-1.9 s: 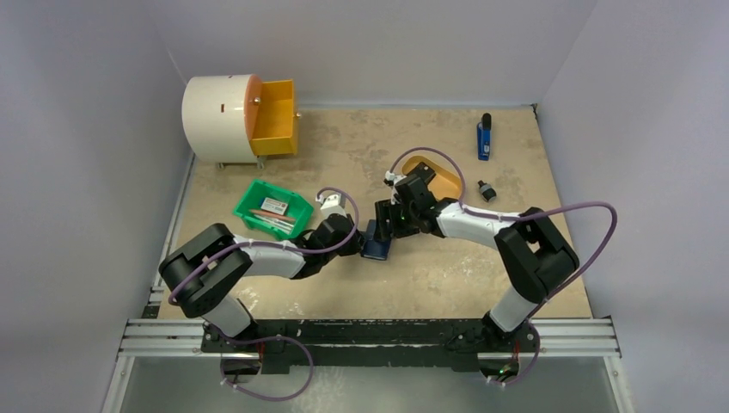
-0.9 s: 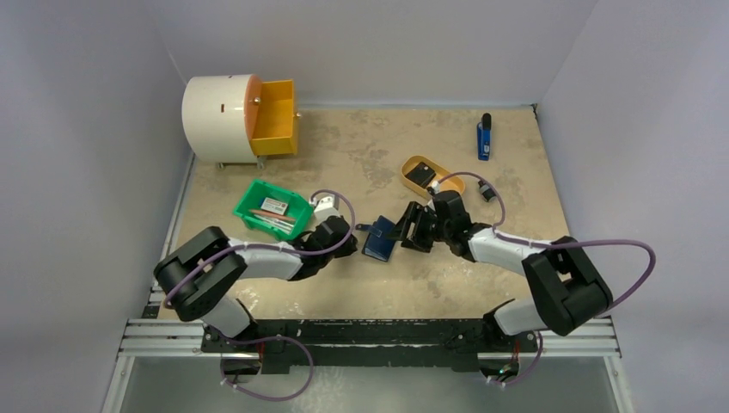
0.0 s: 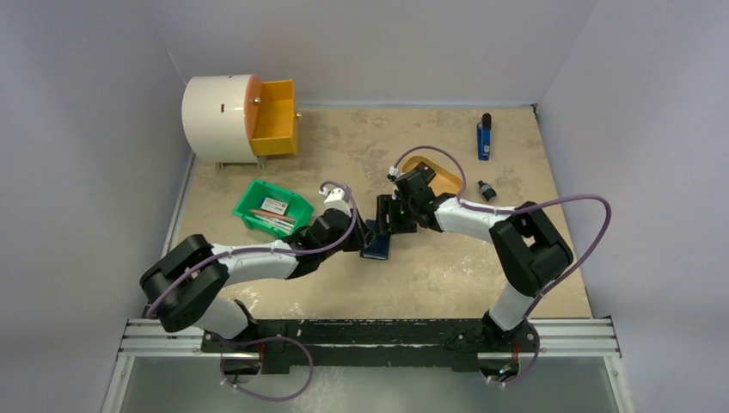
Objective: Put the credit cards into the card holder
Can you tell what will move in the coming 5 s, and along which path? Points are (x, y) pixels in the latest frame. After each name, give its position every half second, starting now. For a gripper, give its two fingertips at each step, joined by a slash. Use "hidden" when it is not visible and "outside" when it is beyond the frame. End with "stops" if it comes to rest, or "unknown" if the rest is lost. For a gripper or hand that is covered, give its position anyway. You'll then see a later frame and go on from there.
navy blue card holder: (377, 240) (374, 237) (372, 236) (370, 235) (369, 234) stops
robot's left gripper: (368, 235)/(374, 234) (369, 240)/(372, 239) (363, 236)/(365, 235) (363, 236)/(364, 235) (361, 235)/(362, 235) (360, 233)/(361, 233) (348, 235)/(352, 234) (334, 235)/(343, 233) (338, 232)/(349, 230) (348, 230)/(350, 229) (347, 230)/(348, 230)
robot's right gripper: (374, 232)/(392, 231) (373, 232)/(391, 231) (377, 234)/(396, 238) (372, 233)/(386, 241) (370, 230)/(381, 238) (369, 229)/(376, 234) (367, 233)/(371, 236) (367, 231)/(371, 232) (367, 231)/(372, 232) (364, 231)/(374, 233) (364, 235)/(375, 241)

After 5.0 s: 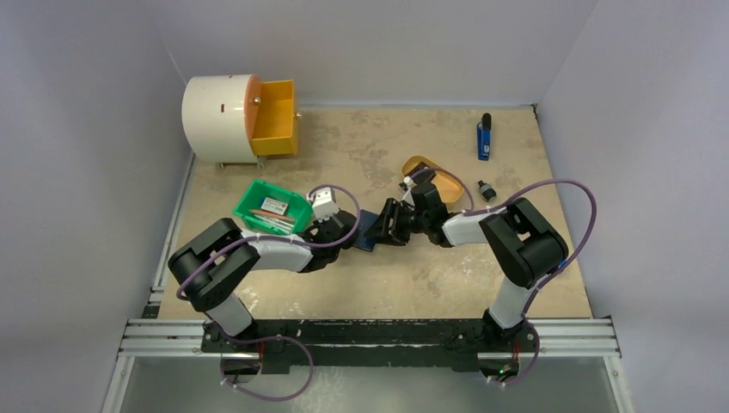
navy blue card holder: (366, 230) (362, 230) (362, 229) (363, 228) (364, 227) (364, 226) (368, 220) (370, 170) (386, 125) (407, 126) (415, 128)
robot's left gripper: (347, 230)/(348, 230) (331, 235)/(338, 233) (337, 232)/(348, 229) (345, 234)/(349, 233) (346, 233)/(348, 232) (345, 233)/(348, 232) (341, 234)/(345, 233) (286, 186)/(299, 178) (277, 136)/(295, 127) (348, 146)/(365, 137) (361, 146)/(380, 137)
robot's right gripper: (364, 235)/(375, 240) (364, 235)/(374, 240) (364, 233)/(374, 236) (364, 233)/(374, 236) (363, 234)/(372, 239) (362, 234)/(368, 238) (365, 235)/(367, 236) (378, 187)/(381, 185) (407, 141)/(410, 138) (424, 134)/(427, 132) (428, 133)/(431, 131)

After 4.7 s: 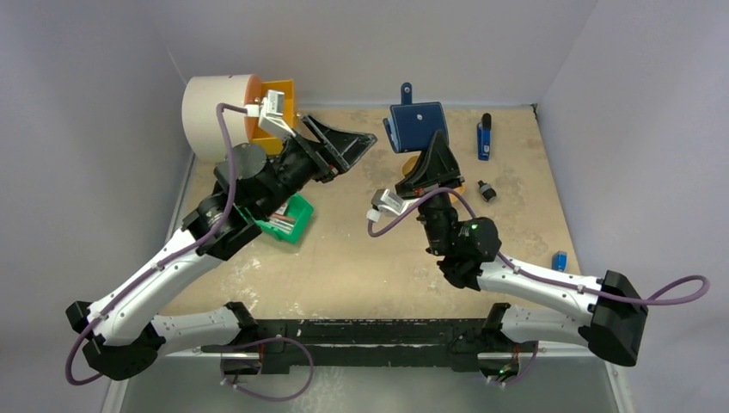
navy blue card holder: (417, 127) (413, 129) (408, 131) (405, 133) (399, 136) (378, 140) (352, 181) (346, 226) (357, 235) (367, 244) (375, 245)
robot's left gripper: (357, 146)/(374, 137) (367, 144)/(386, 135) (376, 142)/(396, 132) (387, 137)/(398, 131) (389, 134)/(396, 130) (372, 138)/(376, 137) (300, 167)/(306, 167) (341, 221)/(344, 225) (356, 230)/(358, 236) (364, 242)/(364, 248) (368, 238)/(368, 244)
robot's right gripper: (431, 131)/(434, 130) (424, 134)/(427, 133) (422, 135)/(424, 134) (416, 137)/(419, 136) (413, 139)/(415, 138) (383, 159)/(408, 137) (383, 187)/(409, 159) (393, 243)/(398, 211) (396, 252)/(396, 220) (393, 246)/(389, 212) (395, 252)/(387, 224)

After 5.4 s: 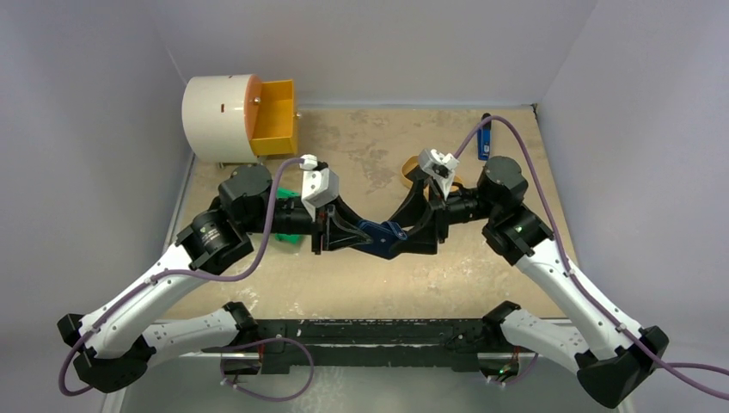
navy blue card holder: (378, 238) (376, 231) (375, 193) (382, 168) (386, 160) (385, 159) (383, 159) (375, 160) (355, 178) (354, 189) (353, 190)
robot's left gripper: (373, 232)/(373, 238) (371, 225)/(372, 232) (338, 188)/(350, 210) (369, 157)/(376, 162) (379, 154)/(381, 156) (386, 159)/(386, 160) (386, 160)/(387, 161) (373, 159)/(374, 159) (356, 182)/(359, 182) (352, 190)/(355, 190) (351, 190)/(354, 191)
robot's right gripper: (389, 247)/(383, 229) (381, 238)/(381, 235) (383, 202)/(383, 199) (385, 174)/(386, 172) (388, 169)/(388, 167) (387, 168)/(387, 166) (386, 168)/(386, 166) (387, 187)/(393, 176) (407, 175)/(416, 169) (392, 181)/(400, 176) (389, 182)/(394, 179)

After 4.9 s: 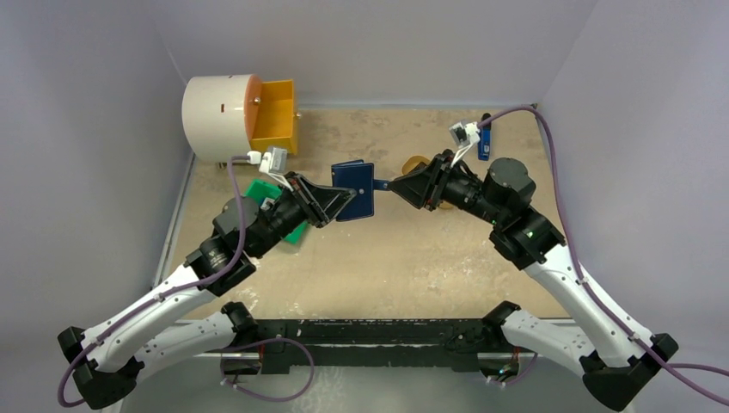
robot's right gripper: (389, 182)/(394, 179) (388, 183)/(391, 181) (387, 183)/(387, 183) (387, 184)/(387, 184) (387, 183)/(387, 183) (390, 181)/(390, 181) (386, 193)/(386, 193) (382, 192)/(382, 192) (376, 192)/(376, 192) (372, 192)/(372, 192) (369, 192)/(369, 192)

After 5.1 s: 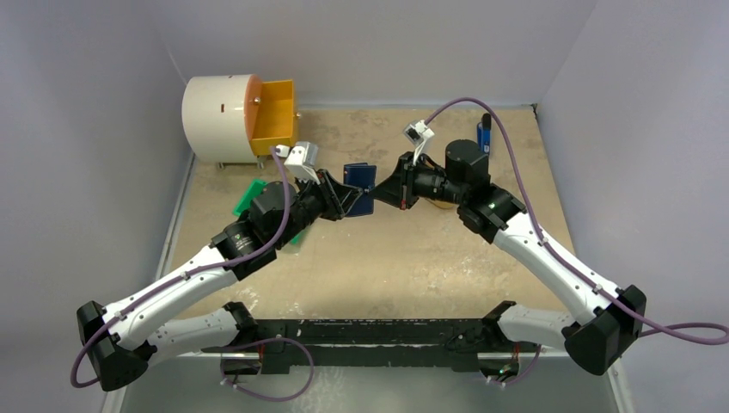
robot's right gripper: (369, 192)/(369, 192) (369, 193)/(369, 193) (368, 193)/(368, 193) (367, 193)/(367, 193) (367, 193)/(367, 193) (362, 200)/(369, 194) (385, 211)/(394, 194) (377, 217)/(374, 197) (388, 227)/(379, 202) (380, 220)/(374, 202) (374, 210)/(374, 209)

